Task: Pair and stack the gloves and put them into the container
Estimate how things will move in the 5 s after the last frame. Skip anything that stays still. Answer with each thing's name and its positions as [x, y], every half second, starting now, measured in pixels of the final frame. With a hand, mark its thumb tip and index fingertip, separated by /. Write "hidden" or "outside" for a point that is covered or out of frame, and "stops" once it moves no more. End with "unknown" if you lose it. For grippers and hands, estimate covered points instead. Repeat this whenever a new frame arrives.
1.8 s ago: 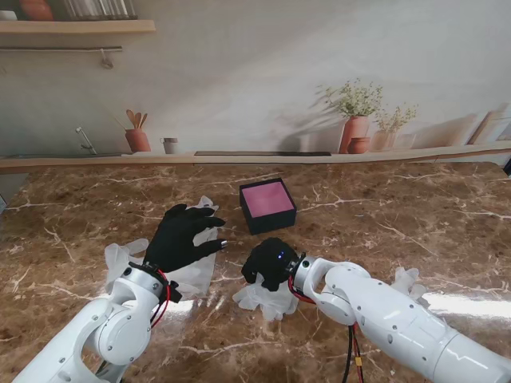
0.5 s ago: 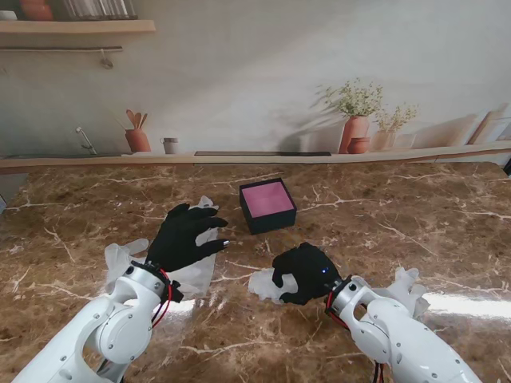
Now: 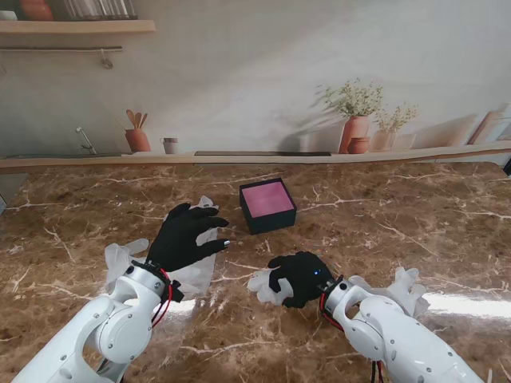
bundled pair of translucent white gloves: [274, 286] [277, 278] [270, 229] [269, 206] stops
left robot hand: [228, 243]/[228, 223] [228, 243]/[228, 223] [228, 243]/[227, 223] [225, 242]/[224, 222] [220, 240]/[219, 222] [215, 241]/[214, 222] [214, 240]/[213, 222] [215, 239]/[214, 222] [219, 239]/[217, 222] stops
right robot hand: [285, 302]/[276, 290] [287, 286]/[279, 283] [279, 237]/[272, 234] [278, 211]/[270, 209] [278, 203]/[270, 202] [269, 204]/[261, 201] [264, 208]/[255, 197] [269, 202]/[259, 191] [275, 199]/[264, 192] [271, 206]/[263, 201] [269, 194]/[264, 184]

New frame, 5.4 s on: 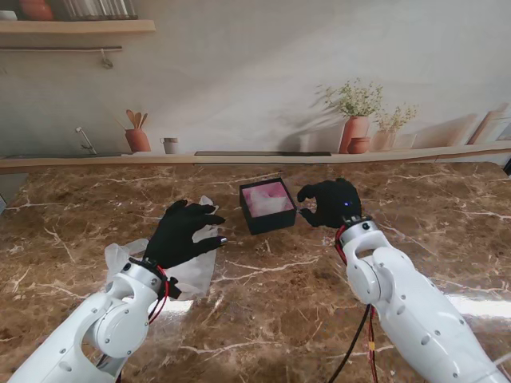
translucent white glove: hidden [394, 299] [394, 299] [392, 300] [380, 296] [350, 260] [289, 227] [262, 219] [262, 224] [260, 241] [264, 241]
left robot hand: [225, 239]/[224, 221] [235, 240]/[233, 219] [235, 239]/[234, 219] [234, 239]/[233, 219] [234, 239]/[232, 219] [234, 239]/[232, 219] [244, 256]/[242, 220] [258, 253]/[247, 212] [260, 239]/[249, 220] [261, 239]/[252, 224] [265, 238]/[255, 224]
right robot hand: [300, 211]/[299, 199] [378, 257]/[383, 239] [391, 285]/[414, 247] [391, 298]/[412, 277] [383, 295]/[393, 280] [352, 255]/[356, 242] [300, 223]/[303, 208] [267, 217]/[270, 199] [276, 224]/[280, 206] [304, 235]/[308, 214] [274, 273]/[283, 232]

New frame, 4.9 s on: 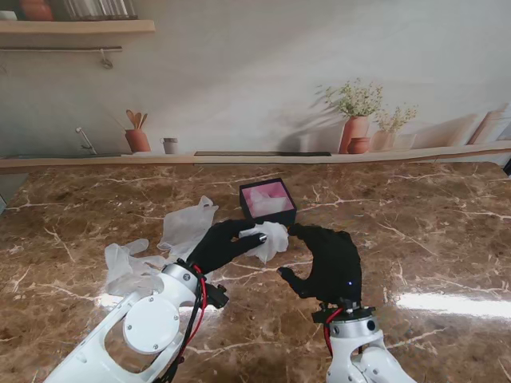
translucent white glove: [263, 241] [264, 240] [266, 243] [275, 253] [277, 262] [255, 274] [247, 272] [248, 267] [253, 271] [258, 303] [259, 326]
left robot hand: [265, 238]/[255, 224] [266, 237]/[257, 224] [263, 239]/[255, 223] [250, 242]/[245, 211] [243, 245]/[239, 206] [252, 252]/[249, 229] [255, 250]/[251, 233] [254, 247]/[248, 231] [246, 259]/[241, 244] [241, 293]/[237, 276] [241, 309]/[236, 292]
right robot hand: [279, 271]/[289, 230] [259, 275]/[267, 242] [277, 251]/[279, 241] [282, 238]/[285, 227] [283, 231]/[284, 218] [263, 239]/[261, 225] [254, 261]/[261, 229] [255, 282]/[271, 233] [268, 274]/[275, 252] [278, 295]/[282, 281] [278, 304]/[282, 290]

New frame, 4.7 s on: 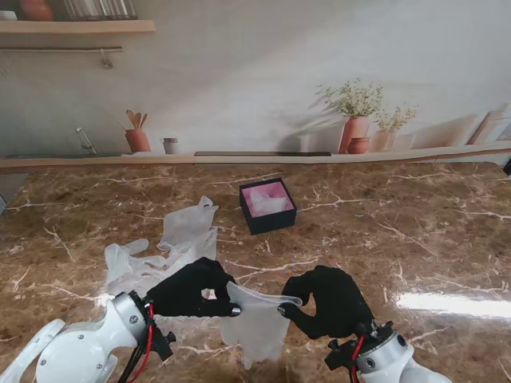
translucent white glove: [259, 321] [259, 329] [263, 313] [271, 302] [275, 296] stops
left robot hand: [240, 310]/[236, 291] [241, 309]/[236, 293] [247, 282]/[242, 270] [257, 277]/[255, 263] [252, 264]/[255, 254] [228, 259]/[233, 246] [194, 280]/[203, 262] [171, 296]/[188, 276] [170, 292]/[190, 280] [180, 282]/[193, 275] [199, 265]/[202, 259]
right robot hand: [280, 308]/[284, 294] [277, 302]/[281, 288] [278, 271]/[282, 259] [287, 263]/[288, 251] [291, 256]/[295, 244] [294, 250]/[302, 223] [299, 250]/[309, 220] [301, 251]/[310, 221] [298, 251]/[308, 221] [294, 252]/[303, 223] [282, 259]/[289, 227]

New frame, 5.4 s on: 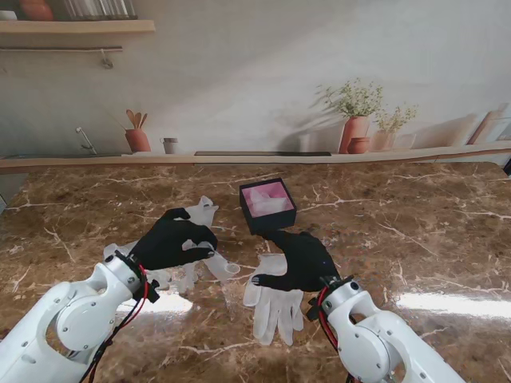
translucent white glove: [200, 266] [226, 270] [232, 269] [246, 280] [249, 314] [262, 331] [269, 317] [277, 300] [275, 296] stops
left robot hand: [212, 253]/[216, 246] [226, 248]/[228, 240] [230, 250]/[233, 242] [231, 263]/[234, 258] [237, 291]/[240, 284] [245, 308]/[248, 301] [255, 287]/[257, 280] [262, 265]/[264, 257] [262, 258]/[266, 250] [262, 256]/[269, 244] [255, 253]/[264, 232]
right robot hand: [253, 280]/[260, 234] [238, 282]/[242, 248] [242, 263]/[246, 249] [263, 273]/[270, 257] [273, 307]/[279, 291] [279, 313]/[284, 297] [281, 285]/[285, 271] [283, 261]/[289, 250] [284, 260]/[289, 249] [290, 260]/[295, 247] [290, 260]/[300, 238]

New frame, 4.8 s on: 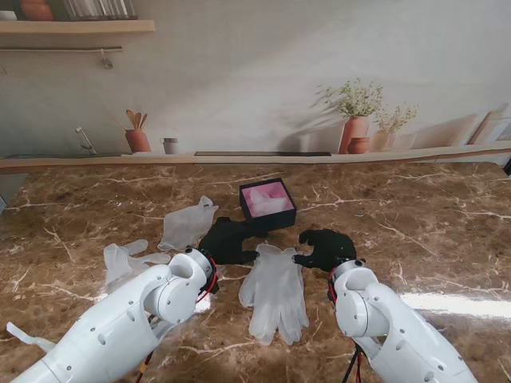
translucent white glove: [275, 296] [275, 296] [275, 296] [275, 295] [278, 289] [282, 285] [282, 292] [283, 298] stops
translucent white glove: [275, 294] [275, 294] [275, 293] [275, 293] [278, 287] [281, 283] [281, 290] [282, 296] stops
left robot hand: [258, 255]/[267, 235] [250, 252]/[259, 227] [243, 249]/[250, 224] [236, 246]/[241, 223] [233, 244]/[236, 224] [232, 244]/[236, 224] [234, 244]/[238, 224] [235, 244]/[238, 224] [235, 244]/[238, 224] [230, 245]/[235, 224] [225, 244]/[229, 224]
right robot hand: [294, 258]/[301, 239] [285, 265]/[298, 237] [281, 266]/[291, 240] [281, 265]/[283, 247] [285, 257]/[282, 241] [289, 255]/[285, 242] [295, 282]/[288, 273] [296, 307]/[287, 293] [292, 306]/[278, 285] [284, 295]/[251, 270] [281, 292]/[250, 272]

